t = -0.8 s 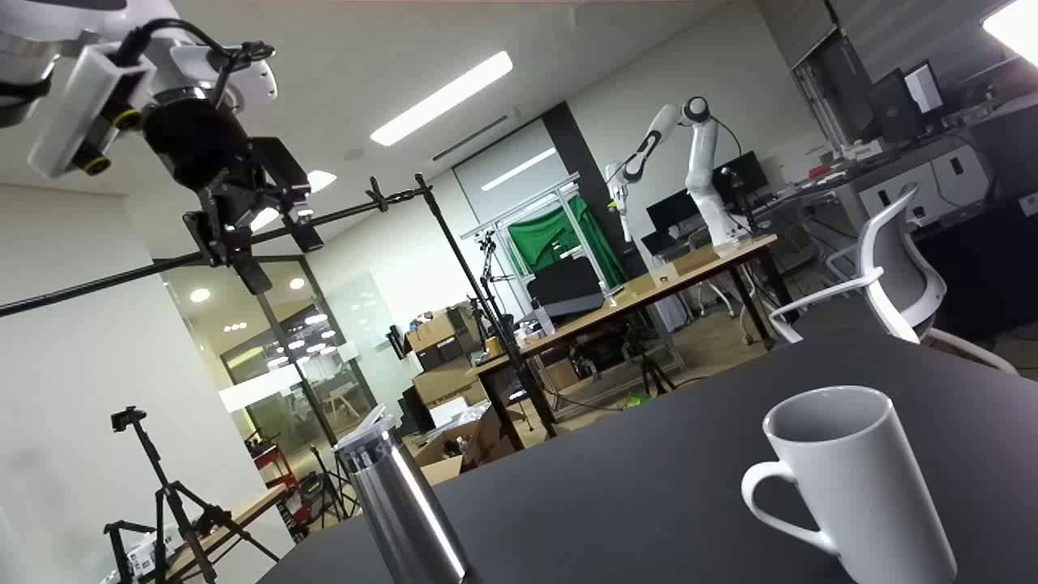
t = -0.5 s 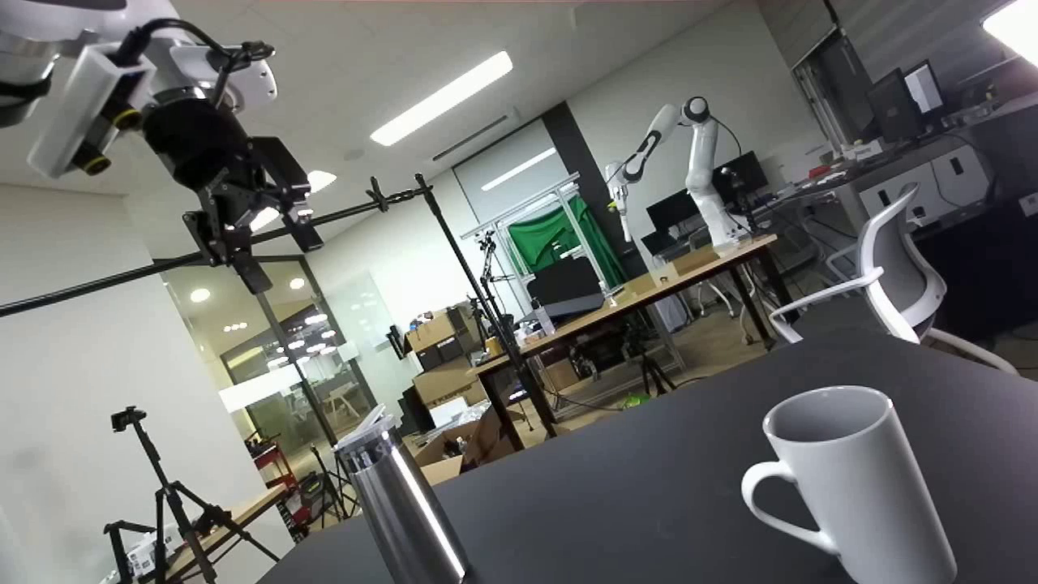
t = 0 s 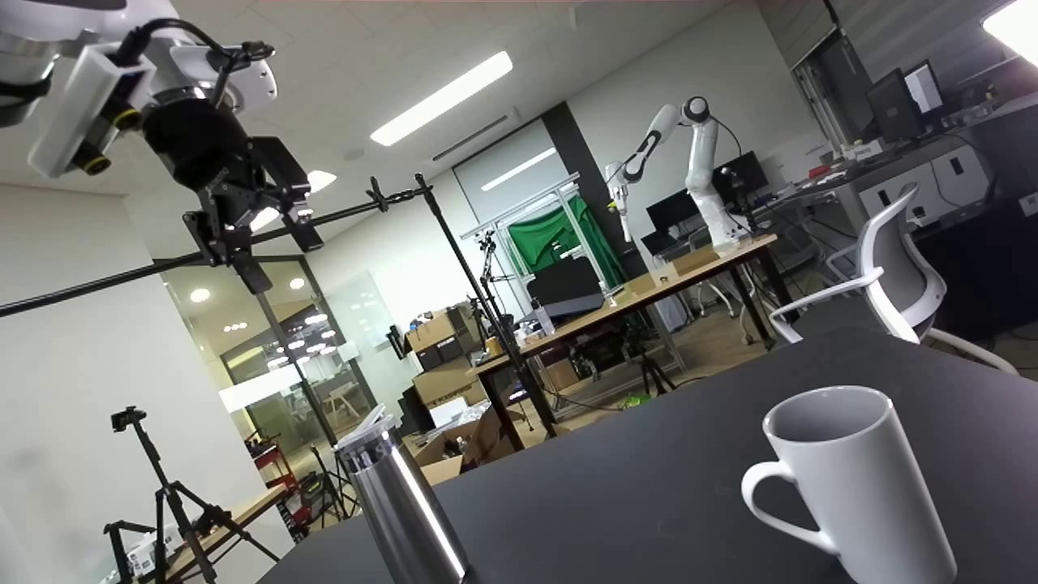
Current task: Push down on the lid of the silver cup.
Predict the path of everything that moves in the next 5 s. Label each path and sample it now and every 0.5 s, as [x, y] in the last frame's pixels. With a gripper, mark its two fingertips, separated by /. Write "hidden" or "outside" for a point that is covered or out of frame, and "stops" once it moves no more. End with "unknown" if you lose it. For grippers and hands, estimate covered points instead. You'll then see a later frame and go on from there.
black robot gripper: [261, 290]/[313, 248] [305, 321]/[339, 297] [331, 339]/[351, 326] [355, 357]/[363, 353] [357, 363]/[363, 360] [358, 388]/[365, 384] [365, 397]/[371, 394] [371, 413]/[378, 409] stops

